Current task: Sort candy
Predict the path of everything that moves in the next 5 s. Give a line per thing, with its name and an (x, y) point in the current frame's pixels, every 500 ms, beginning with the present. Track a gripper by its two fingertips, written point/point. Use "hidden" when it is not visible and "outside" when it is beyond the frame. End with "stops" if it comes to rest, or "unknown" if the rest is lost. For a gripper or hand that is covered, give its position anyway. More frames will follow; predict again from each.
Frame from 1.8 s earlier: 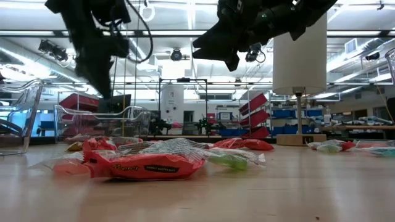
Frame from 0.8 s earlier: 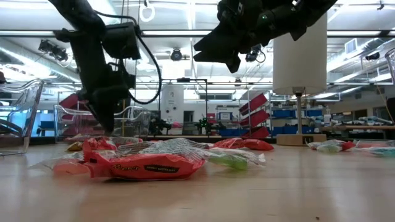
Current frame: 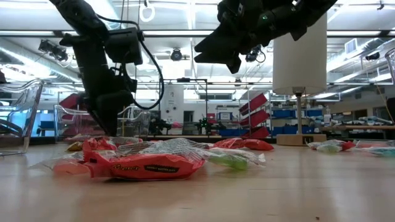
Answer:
small brown wrapped candy: (109, 141) (109, 141) (109, 141) (109, 141) (109, 141) (109, 141) (109, 141) (109, 141) (109, 141) (117, 137) (132, 114)
robot's left gripper: (110, 134)/(114, 136) (113, 139)/(118, 140) (113, 139)/(117, 140) (113, 139)/(118, 140) (113, 139)/(118, 141) (112, 140)/(117, 141) (113, 140)/(117, 141) (113, 148)/(118, 149) (116, 146)/(119, 147) (124, 138)/(125, 139) (137, 121)/(138, 121)
robot's right gripper: (196, 51)/(196, 59) (228, 87)/(227, 94) (247, 102)/(246, 108) (247, 101)/(246, 108) (246, 101)/(245, 108) (246, 101)/(245, 108) (246, 101)/(245, 108) (246, 101)/(245, 107) (245, 100)/(244, 107) (238, 96)/(237, 103) (216, 72)/(213, 78)

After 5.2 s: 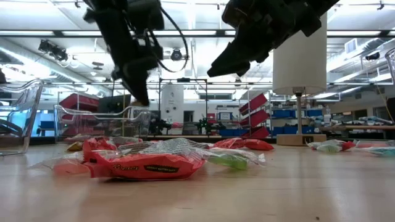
small brown wrapped candy: (139, 104) (121, 65) (92, 60) (91, 72) (91, 84) (96, 99) (100, 114) (104, 127) (104, 127) (102, 133) (102, 134)
robot's left gripper: (145, 104)/(146, 105) (130, 65)/(130, 65) (99, 61)/(100, 61) (89, 72)/(90, 73) (103, 86)/(104, 87) (114, 102)/(114, 102) (112, 112)/(112, 112) (110, 124)/(111, 124) (110, 125)/(111, 126) (110, 125)/(111, 126) (108, 122)/(110, 122)
robot's right gripper: (213, 66)/(210, 72) (208, 45)/(204, 51) (200, 58)/(202, 59) (207, 68)/(210, 68) (207, 68)/(211, 68) (207, 69)/(211, 69) (208, 70)/(212, 70) (208, 71)/(212, 71) (209, 71)/(212, 71) (208, 70)/(212, 70) (206, 61)/(209, 61)

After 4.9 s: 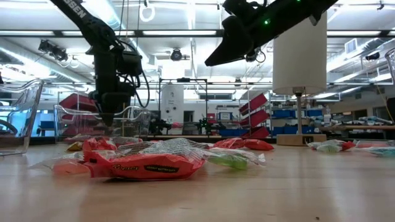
robot's left gripper: (108, 125)/(110, 125) (127, 88)/(129, 88) (135, 49)/(136, 47) (118, 51)/(118, 48) (104, 81)/(104, 80) (84, 104)/(85, 105) (87, 124)/(89, 125) (79, 130)/(81, 131) (86, 130)/(88, 131) (86, 135)/(88, 136) (88, 142)/(89, 144)
robot's right gripper: (206, 64)/(209, 64) (199, 22)/(200, 27) (233, 31)/(229, 40) (292, 76)/(285, 82) (286, 79)/(280, 83) (288, 80)/(281, 83) (283, 79)/(277, 82) (252, 88)/(249, 89) (243, 87)/(240, 87) stops

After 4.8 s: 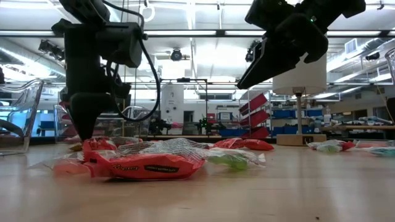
yellow wrapped candy: (80, 147) (76, 146) (72, 146) (72, 146) (73, 146) (73, 146) (73, 146) (73, 146) (73, 146) (71, 145) (72, 139)
robot's left gripper: (85, 141)/(87, 143) (88, 142)/(89, 144) (88, 143)/(88, 143) (102, 133)/(102, 133) (85, 134)/(87, 137) (86, 134)/(89, 137) (87, 134)/(90, 138) (81, 142)/(84, 146) (83, 142)/(86, 146) (82, 147)/(85, 151) (85, 149)/(85, 149)

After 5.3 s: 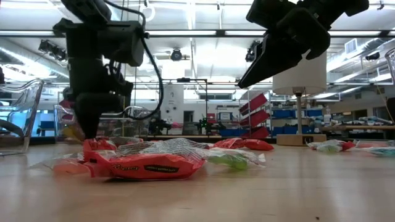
yellow wrapped candy: (77, 134) (94, 102) (110, 70) (129, 36) (141, 26) (142, 53) (127, 82) (113, 103) (106, 116) (103, 124) (102, 129)
robot's left gripper: (91, 140)/(91, 140) (106, 110)/(106, 110) (128, 72)/(128, 72) (141, 34)/(141, 34) (154, 22)/(154, 22) (153, 52)/(153, 52) (135, 81)/(135, 81) (120, 104)/(120, 104) (112, 120)/(112, 120) stops
robot's right gripper: (243, 86)/(241, 87) (243, 86)/(241, 87) (244, 87)/(241, 87) (241, 84)/(239, 84) (238, 82)/(236, 83) (236, 82)/(235, 83) (234, 82)/(233, 83) stops

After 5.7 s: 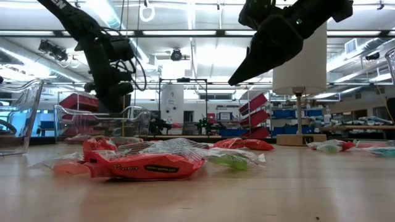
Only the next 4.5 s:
robot's left gripper: (115, 113)/(117, 113) (127, 83)/(129, 83) (137, 54)/(139, 53) (137, 41)/(137, 38) (123, 31)/(121, 27) (116, 24)/(114, 19) (107, 43)/(106, 40) (107, 45)/(106, 42) stops
robot's right gripper: (231, 83)/(231, 84) (229, 84)/(229, 85) (227, 87)/(228, 89) (226, 88)/(228, 90) (226, 86)/(227, 89) (216, 61)/(217, 66) (214, 41)/(214, 47) (244, 55)/(242, 62) (272, 76)/(270, 80) (272, 78)/(270, 82)

